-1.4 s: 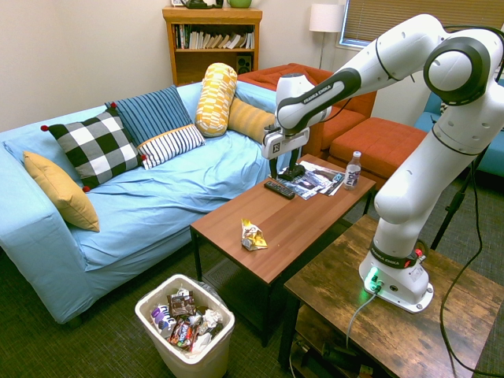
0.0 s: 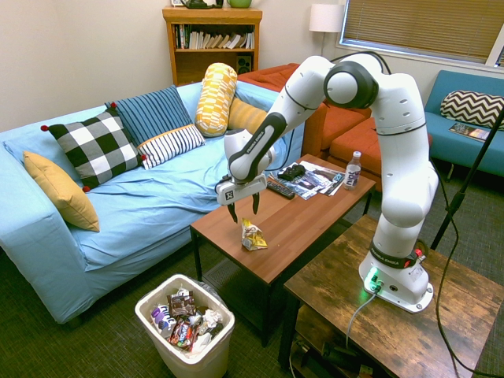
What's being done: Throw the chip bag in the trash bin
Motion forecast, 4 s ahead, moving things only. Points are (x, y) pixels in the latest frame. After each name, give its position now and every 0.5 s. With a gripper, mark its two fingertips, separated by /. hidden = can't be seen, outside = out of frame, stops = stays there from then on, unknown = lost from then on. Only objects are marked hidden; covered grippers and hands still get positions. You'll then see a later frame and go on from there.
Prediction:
yellow chip bag: (253, 235) (253, 235) (253, 235) (253, 235) (254, 235) (241, 238) (218, 248) (192, 280) (188, 301)
robot gripper: (236, 223)/(255, 214) (236, 230)/(255, 221) (235, 232)/(254, 224) (238, 231)/(250, 226) (241, 230)/(247, 228) (229, 233)/(232, 232) (205, 246)/(208, 244) (176, 280)/(179, 278) (168, 292)/(172, 287)

